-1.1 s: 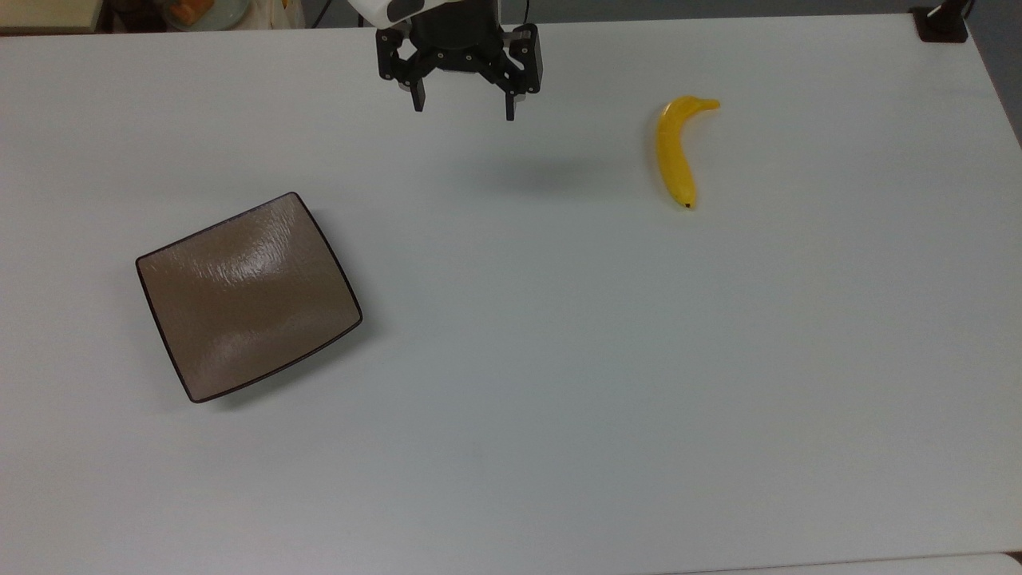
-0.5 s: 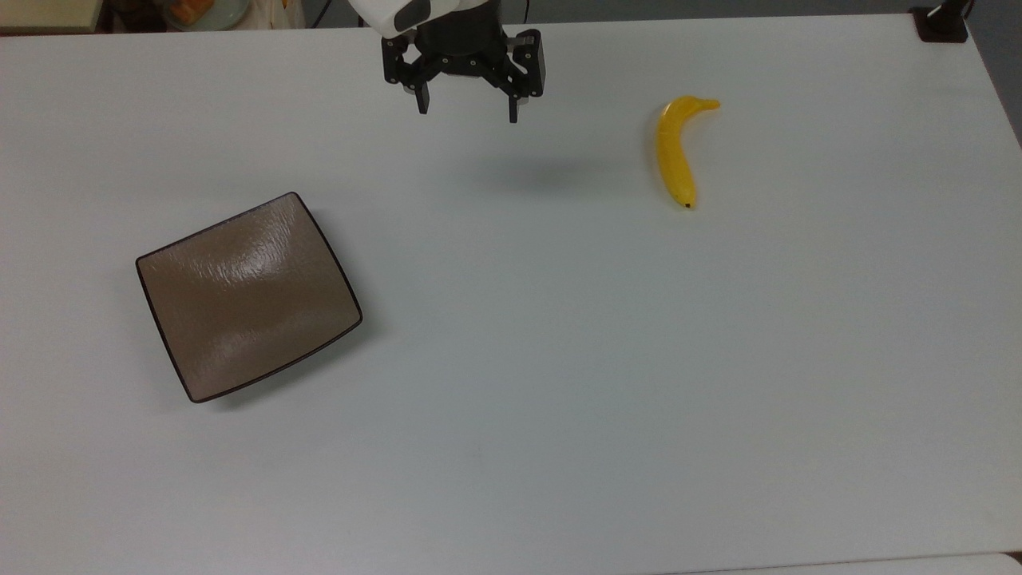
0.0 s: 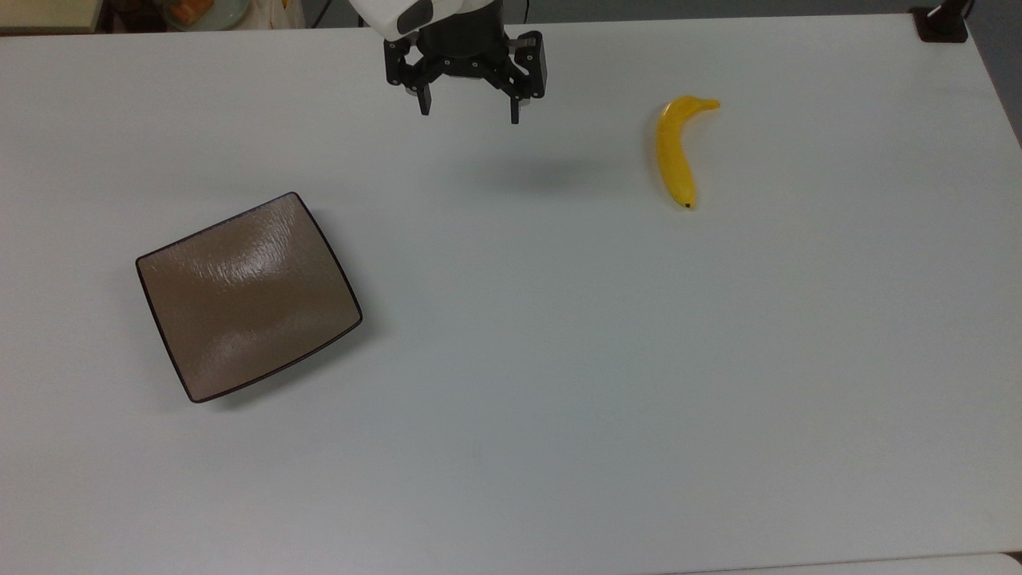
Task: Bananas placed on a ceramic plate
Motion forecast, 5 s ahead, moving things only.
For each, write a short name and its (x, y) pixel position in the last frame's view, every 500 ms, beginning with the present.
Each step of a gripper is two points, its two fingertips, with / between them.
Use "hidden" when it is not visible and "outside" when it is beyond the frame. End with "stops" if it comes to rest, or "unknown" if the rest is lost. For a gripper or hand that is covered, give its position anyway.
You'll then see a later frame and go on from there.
yellow banana: (671, 147) (671, 147) (671, 147) (671, 147) (671, 147) (670, 147) (664, 151) (641, 154) (557, 161) (416, 184) (307, 224)
gripper: (431, 108)/(512, 116) (502, 146)/(578, 149) (569, 148)/(641, 146) (628, 132)/(694, 123) (640, 144)/(701, 132) (639, 154)/(674, 146) (648, 156)/(668, 152) (630, 157)/(652, 154) (537, 161)/(561, 158) (394, 190)/(420, 191) (281, 219)/(307, 223)

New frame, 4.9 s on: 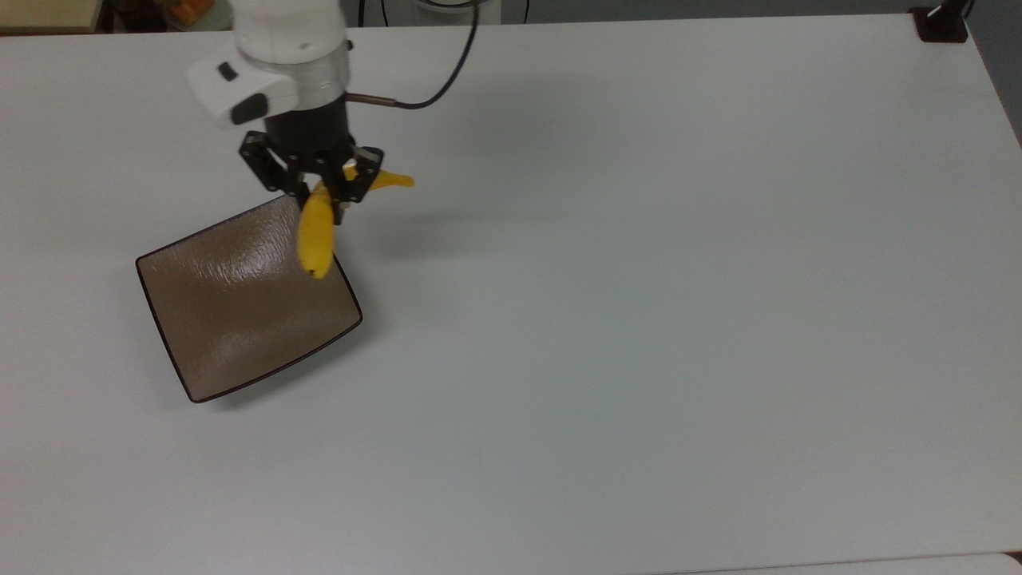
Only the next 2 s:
yellow banana: (326, 209) (262, 264) (265, 287) (252, 282) (249, 281)
gripper: (306, 214)/(332, 218) (221, 221)/(273, 236) (237, 209)/(308, 230) (334, 150)/(412, 160) (419, 105)/(500, 105)

